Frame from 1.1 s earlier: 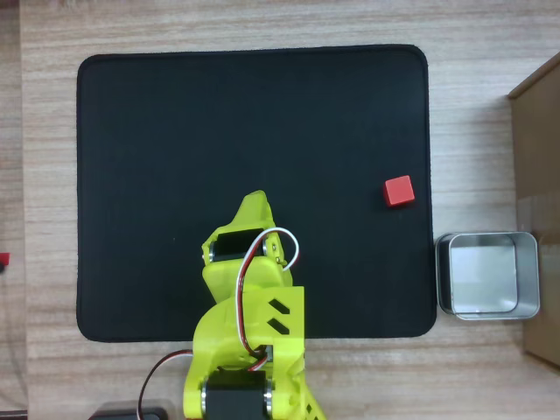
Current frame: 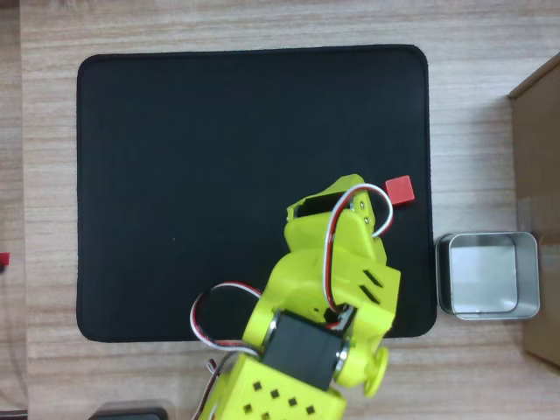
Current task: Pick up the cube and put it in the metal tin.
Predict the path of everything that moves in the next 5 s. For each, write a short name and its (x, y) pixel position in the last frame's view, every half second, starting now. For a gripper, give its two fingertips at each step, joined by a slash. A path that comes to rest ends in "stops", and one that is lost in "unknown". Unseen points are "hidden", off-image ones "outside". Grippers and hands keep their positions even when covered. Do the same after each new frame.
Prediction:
red cube: (399, 191) hidden hidden hidden (440, 164) (462, 198) (494, 250) (522, 268) hidden (485, 254) (485, 254)
gripper: (362, 192)/(361, 187) (411, 201)/(402, 174) (406, 207)/(398, 179) (409, 204)/(404, 190) (427, 180)/(424, 165) (507, 195)/(506, 178) (497, 257)/(493, 241) (507, 274)/(501, 259) (514, 249)/(509, 217) (461, 161)/(461, 161) (309, 145)/(309, 145)

